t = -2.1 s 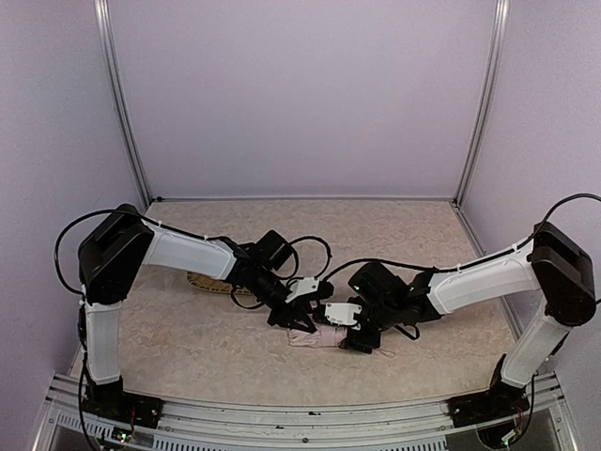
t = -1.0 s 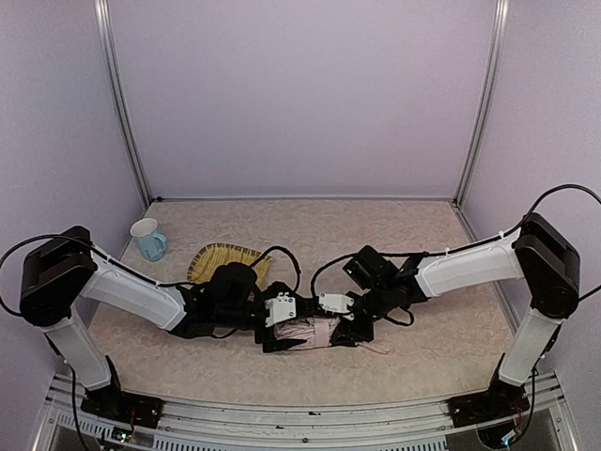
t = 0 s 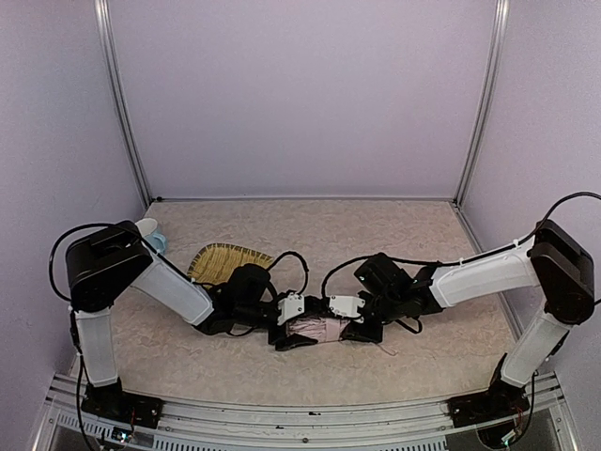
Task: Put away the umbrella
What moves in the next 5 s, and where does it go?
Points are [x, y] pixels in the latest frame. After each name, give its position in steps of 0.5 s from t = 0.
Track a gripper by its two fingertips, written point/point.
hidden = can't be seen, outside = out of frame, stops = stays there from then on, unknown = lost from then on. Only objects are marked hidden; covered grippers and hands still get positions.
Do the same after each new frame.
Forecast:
pink and black folding umbrella: [326, 330] [329, 325] [329, 324] [329, 320] [328, 314] [326, 294] [323, 254] [323, 243] [322, 253] stops
robot's left gripper: [314, 312]/[315, 342] [314, 316]/[315, 333] [317, 305]/[319, 343] [319, 314]/[318, 333] [321, 312]/[320, 322] [313, 295]/[314, 305] [310, 241]/[314, 251] [304, 247]/[308, 258] [306, 252]/[310, 264] [304, 253]/[308, 265] [304, 257]/[308, 269]
robot's right gripper: [343, 335]/[345, 324] [344, 332]/[345, 321] [343, 332]/[344, 323] [340, 330]/[341, 321] [342, 339]/[345, 311] [352, 311]/[365, 274] [379, 258]/[404, 228] [356, 268]/[365, 255] [332, 263]/[342, 259] [323, 266]/[329, 265] [323, 273]/[323, 273]

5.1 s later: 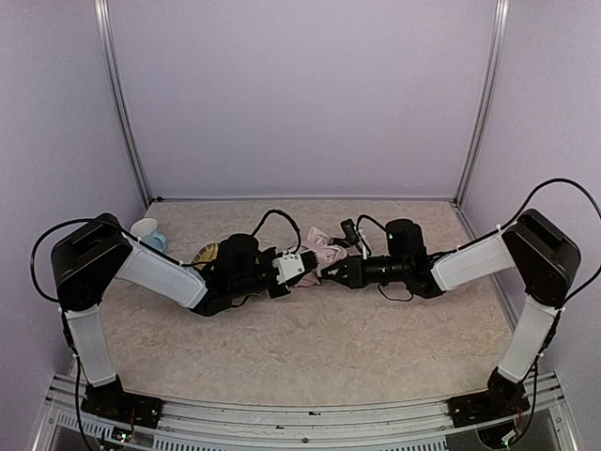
pink and black folding umbrella: [318, 256] [305, 241] [314, 200] [329, 192] [350, 224] [358, 257] [350, 290] [338, 315] [331, 323] [327, 324] [323, 327]
robot's left gripper: [304, 257]/[308, 268] [282, 246]/[287, 255] [302, 193]/[309, 200] [308, 175]/[313, 183] [326, 222]/[325, 234] [336, 253]/[334, 263] [331, 289]/[329, 293] [325, 317]/[324, 318] [320, 313]/[318, 314] [311, 304]/[309, 309] [300, 293]/[300, 301]
robot's right gripper: [323, 273]/[323, 273] [319, 276]/[319, 276] [331, 283]/[331, 283] [340, 258]/[340, 258] [346, 196]/[346, 196] [340, 211]/[340, 211] [329, 278]/[329, 277] [331, 317]/[331, 316] [323, 315]/[323, 314] [320, 318]/[320, 317] [316, 323]/[316, 323]

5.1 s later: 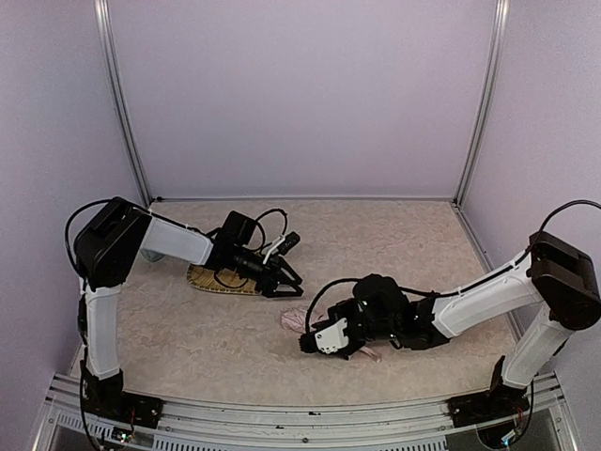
pink and black folding umbrella: [322, 328] [321, 331] [323, 332] [325, 332] [325, 331] [326, 335] [326, 334] [325, 331] [322, 326] [319, 318] [316, 311]
robot's left gripper: [301, 283]/[302, 294] [312, 298]/[314, 318] [314, 300]/[315, 325] [319, 306]/[319, 325] [319, 305]/[319, 325] [319, 305]/[319, 325] [319, 305]/[320, 325] [315, 301]/[315, 320] [295, 284]/[300, 306] [279, 296]/[280, 322] [302, 297]/[302, 322]
robot's right gripper: [315, 328]/[314, 327] [315, 338]/[315, 338] [316, 341]/[316, 341] [316, 344]/[315, 338] [326, 361]/[322, 349] [321, 335]/[324, 291] [328, 352]/[324, 314] [323, 333]/[322, 317] [320, 330]/[320, 315] [317, 323]/[318, 310] [310, 319]/[312, 307]

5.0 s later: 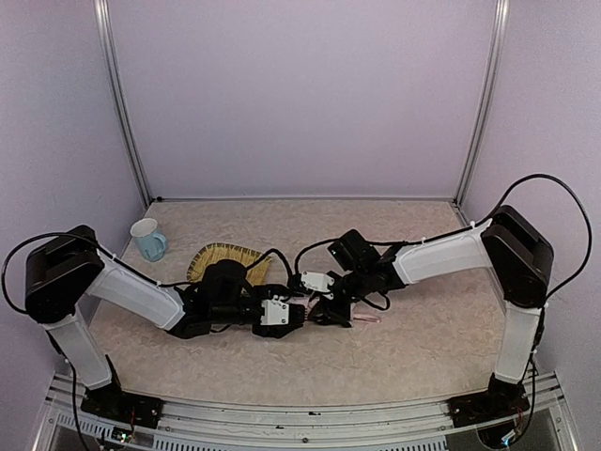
pink and black folding umbrella: [316, 311] [316, 311] [317, 311] [324, 308] [331, 305] [331, 305] [329, 305] [326, 296] [328, 303] [325, 310] [321, 313]
robot's left gripper: [302, 296]/[301, 324] [301, 305]/[301, 306] [307, 308]/[307, 309] [316, 297]/[316, 298] [325, 292]/[325, 293] [325, 293]/[325, 294] [319, 295]/[320, 298] [312, 320]/[311, 321] [307, 275]/[309, 295] [323, 292]/[323, 301] [315, 289]/[315, 290]
robot's right gripper: [311, 319]/[312, 307] [311, 317]/[312, 306] [313, 314]/[315, 308] [317, 304]/[321, 302] [321, 298]/[331, 292] [338, 305]/[355, 287] [329, 325]/[343, 304] [335, 314]/[345, 300] [334, 318]/[341, 303] [333, 326]/[337, 310] [334, 326]/[337, 312]

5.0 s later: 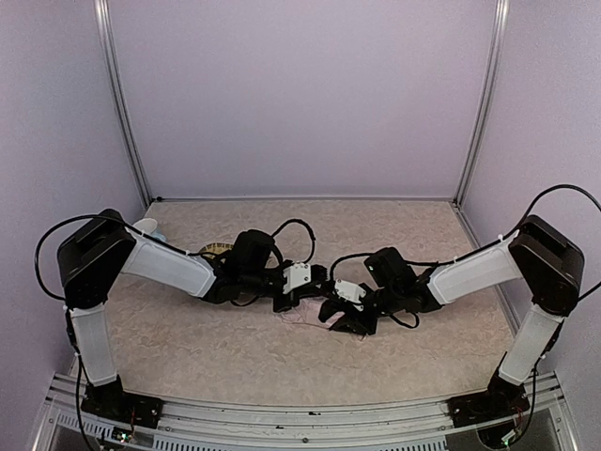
pink and black folding umbrella: [321, 313] [317, 313] [316, 314] [317, 313] [322, 305] [331, 291] [357, 259] [317, 248] [315, 247] [315, 253] [315, 259]
robot's left gripper: [318, 292]/[318, 292] [308, 285]/[308, 286] [309, 303]/[309, 304] [320, 309]/[319, 313] [316, 314]/[313, 323] [287, 285]/[286, 301] [269, 237]/[281, 261] [279, 218]/[284, 270] [308, 233]/[304, 280] [309, 221]/[303, 286] [307, 246]/[300, 274]
robot's right gripper: [334, 327]/[338, 312] [328, 327]/[331, 313] [328, 325]/[331, 314] [331, 324]/[334, 314] [332, 322]/[335, 312] [341, 304]/[348, 297] [360, 268]/[365, 271] [340, 275]/[330, 269] [339, 274]/[327, 266] [334, 284]/[324, 277] [332, 292]/[317, 280]

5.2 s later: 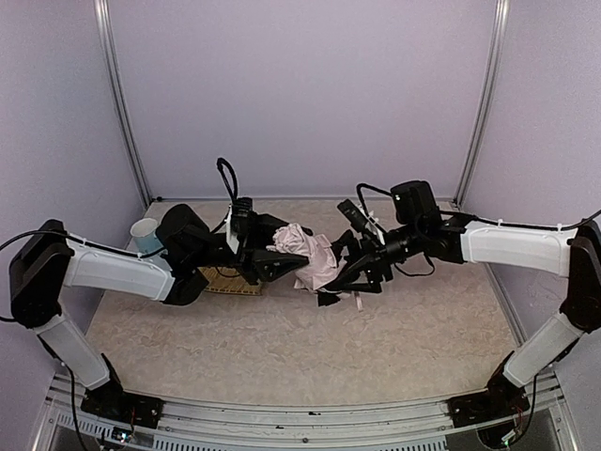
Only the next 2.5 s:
pink and black folding umbrella: [315, 261] [323, 235] [317, 275] [322, 266] stops
robot's left gripper: [310, 234]/[307, 257] [319, 208]/[334, 211] [319, 234]/[334, 233] [303, 241]/[336, 241] [238, 194]/[274, 195] [103, 222]/[135, 206]
robot's right gripper: [334, 284]/[324, 260] [360, 253]/[384, 232] [367, 249]/[397, 234] [370, 255]/[400, 240] [425, 237]/[456, 234] [451, 233]/[483, 236]

